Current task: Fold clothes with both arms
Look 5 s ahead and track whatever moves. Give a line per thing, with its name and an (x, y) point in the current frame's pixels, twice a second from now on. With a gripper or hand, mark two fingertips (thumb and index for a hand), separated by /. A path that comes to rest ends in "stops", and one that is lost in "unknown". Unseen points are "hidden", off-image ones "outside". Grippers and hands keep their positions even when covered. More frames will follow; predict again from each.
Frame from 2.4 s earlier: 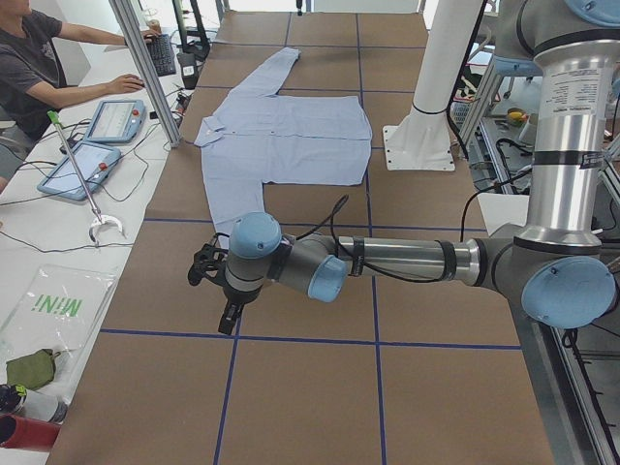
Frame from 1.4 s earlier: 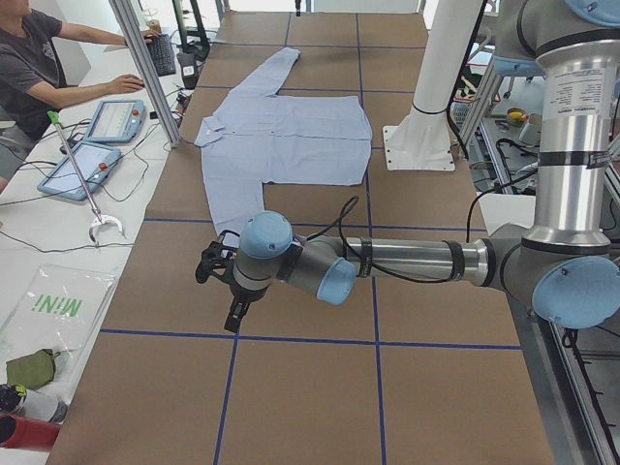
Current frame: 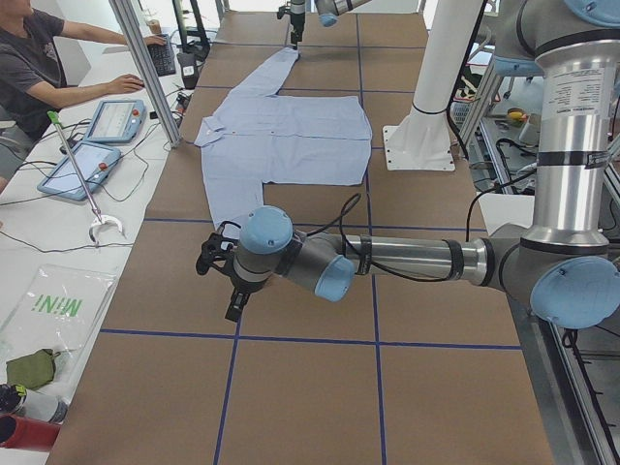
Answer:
hand on the right: (157, 44)/(167, 41) (154, 41)/(163, 38) (150, 40)/(159, 36) (146, 40)/(154, 36) (143, 40)/(149, 35) stops
robot's left gripper: (233, 313)/(247, 280) (234, 313)/(247, 280) (234, 312)/(247, 279) (233, 312)/(247, 279) (233, 309)/(247, 277) (233, 303)/(248, 270) (233, 303)/(248, 271) (233, 304)/(248, 271) (233, 302)/(247, 269) (224, 277)/(237, 247) (223, 280)/(232, 252)
robot's right gripper: (296, 50)/(301, 42) (297, 54)/(302, 47) (298, 54)/(301, 50) (297, 51)/(297, 51) (280, 53)/(280, 53) (261, 79)/(261, 79) (248, 115)/(248, 114) (250, 129)/(250, 129) (252, 136)/(255, 133) (254, 128)/(263, 120) (263, 89)/(271, 82)

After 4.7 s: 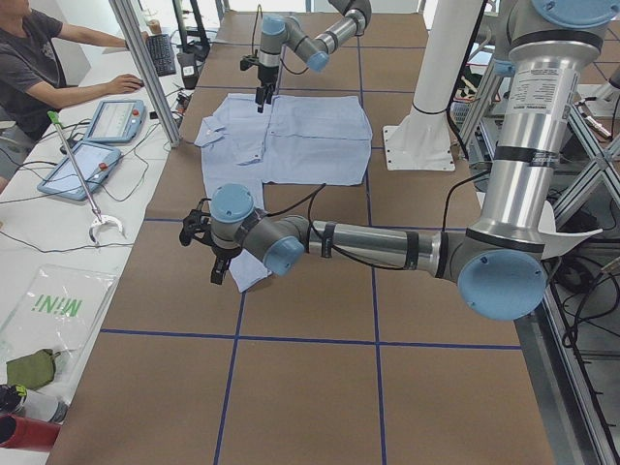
light blue shirt: (272, 154) (272, 154) (272, 154) (272, 154) (273, 154) (273, 153) (274, 151) (276, 146) (280, 142) stops
hand on the left: (135, 78)/(144, 83) (135, 78)/(144, 83) (135, 78)/(144, 83) (135, 78)/(144, 83) (131, 78)/(139, 80) (125, 77)/(131, 74) (89, 91)/(93, 89) (29, 117)/(33, 122) (19, 121)/(23, 127) (23, 120)/(26, 125) (27, 118)/(32, 123)
hand on the right: (141, 41)/(148, 36) (141, 41)/(148, 36) (141, 41)/(148, 36) (141, 41)/(148, 36) (140, 43)/(147, 39) (138, 48)/(145, 46) (109, 58)/(116, 57) (60, 71)/(65, 72) outside outside outside
robot's left gripper: (220, 278)/(232, 249) (230, 276)/(236, 249) (248, 276)/(249, 253) (256, 283)/(256, 264) (259, 282)/(259, 270) (257, 267)/(257, 266) (240, 214)/(240, 214) (237, 149)/(237, 149) (249, 113)/(249, 113) (260, 98)/(260, 98) (272, 96)/(272, 96)
robot's right gripper: (260, 113)/(268, 105) (265, 71)/(273, 65) (275, 55)/(281, 48) (275, 53)/(282, 46) (275, 52)/(282, 45) (275, 49)/(282, 43) (277, 46)/(284, 40) (282, 45)/(288, 39) stops

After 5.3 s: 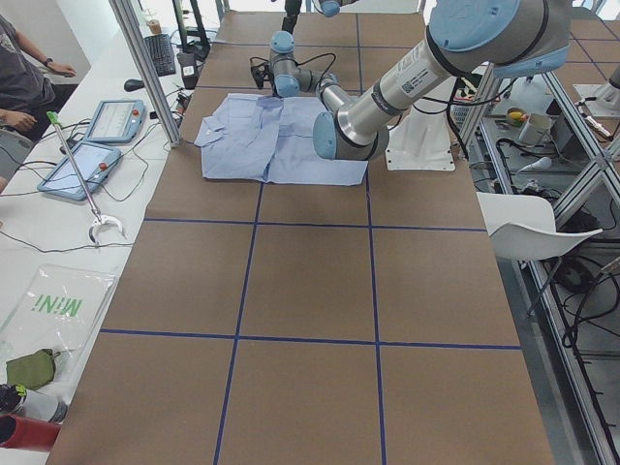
hand on the left: (30, 116)/(36, 121) (38, 115)/(44, 120) (46, 113)/(52, 119) (47, 117)/(52, 122) (44, 123)/(49, 128) (42, 129)/(46, 134) stops
hand on the right: (68, 75)/(76, 74) (70, 79)/(77, 80) (71, 84)/(78, 85) stops
robot's left gripper: (275, 96)/(275, 96) (278, 97)/(277, 95) (281, 94)/(279, 88) (286, 111)/(284, 104) (285, 125)/(284, 120) (285, 126)/(284, 120) (286, 127)/(285, 120) (287, 128)/(286, 121) (296, 130)/(294, 122) (340, 156)/(336, 149) (355, 181)/(351, 175)
robot's right gripper: (285, 42)/(290, 36) (285, 42)/(291, 36) (287, 45)/(292, 40) (304, 76)/(311, 71) (340, 98)/(350, 92) (350, 98)/(360, 92) (351, 99)/(360, 94) (354, 99)/(358, 97) (358, 97)/(358, 97) stops

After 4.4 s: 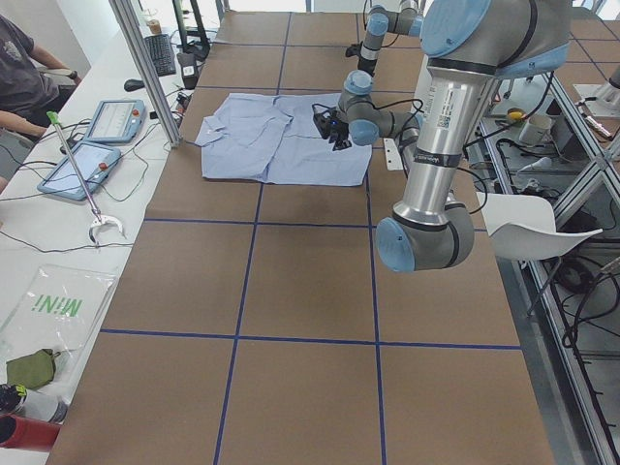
robot's left gripper: (335, 152)/(331, 145) (354, 180)/(350, 174) (357, 184)/(353, 178) (356, 187)/(353, 182) (357, 188)/(353, 183) (357, 187)/(354, 182) (356, 183)/(356, 183) (358, 185)/(354, 180) (359, 187)/(355, 181) (358, 186)/(356, 183) (358, 178)/(358, 178)

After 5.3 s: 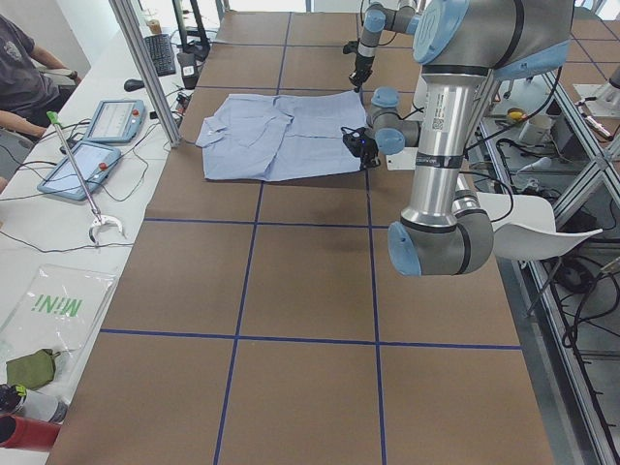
light blue shirt: (283, 137) (284, 138) (285, 140) (279, 141) (266, 141) (263, 142) (260, 143) stops
robot's left gripper: (362, 169)/(362, 169) (377, 168)/(377, 168) (377, 163)/(377, 163) (332, 145)/(332, 145) (283, 142)/(283, 142) (252, 155)/(252, 155) (229, 169)/(229, 169) (222, 177)/(222, 177) (222, 180)/(222, 180) stops
robot's right gripper: (356, 93)/(357, 92) (358, 93)/(359, 93) (358, 90)/(359, 90) (331, 74)/(331, 74) (297, 57)/(297, 57) (269, 72)/(270, 72) (260, 84)/(261, 84) (256, 90)/(256, 90) stops

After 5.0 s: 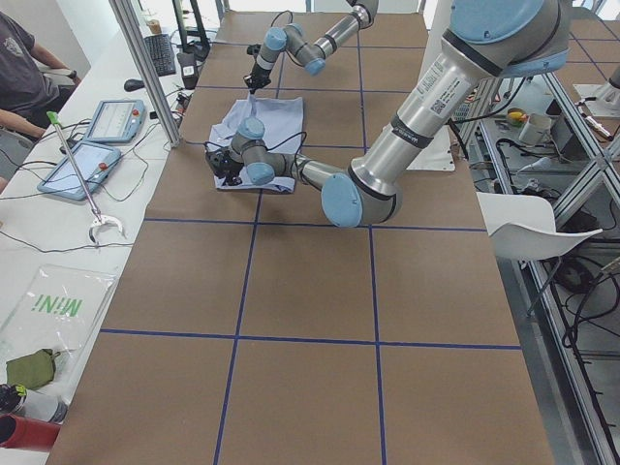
light blue shirt: (258, 145) (258, 145) (258, 145) (258, 145) (258, 145) (258, 145) (258, 145) (286, 137) (328, 126) stops
hand on the left: (42, 130)/(46, 135) (42, 130)/(46, 135) (42, 130)/(46, 135) (42, 129)/(46, 134) (46, 123)/(48, 130) (48, 118)/(50, 125) (48, 115)/(52, 121) stops
robot's left gripper: (224, 184)/(221, 179) (218, 176)/(214, 167) (221, 168)/(216, 158) (223, 165)/(218, 156) (223, 167)/(218, 158) (223, 167)/(218, 158) (223, 168)/(219, 159) (228, 164)/(224, 155) (268, 165)/(264, 156) (308, 173)/(302, 163) (321, 171)/(314, 163)
robot's right gripper: (252, 93)/(252, 93) (250, 94)/(251, 94) (250, 89)/(262, 89) (281, 92)/(294, 92) (293, 98)/(305, 96) (295, 100)/(306, 99) (300, 99)/(301, 99) (332, 94)/(333, 94) (388, 101)/(388, 101) (383, 102)/(391, 97) (347, 92)/(363, 88)

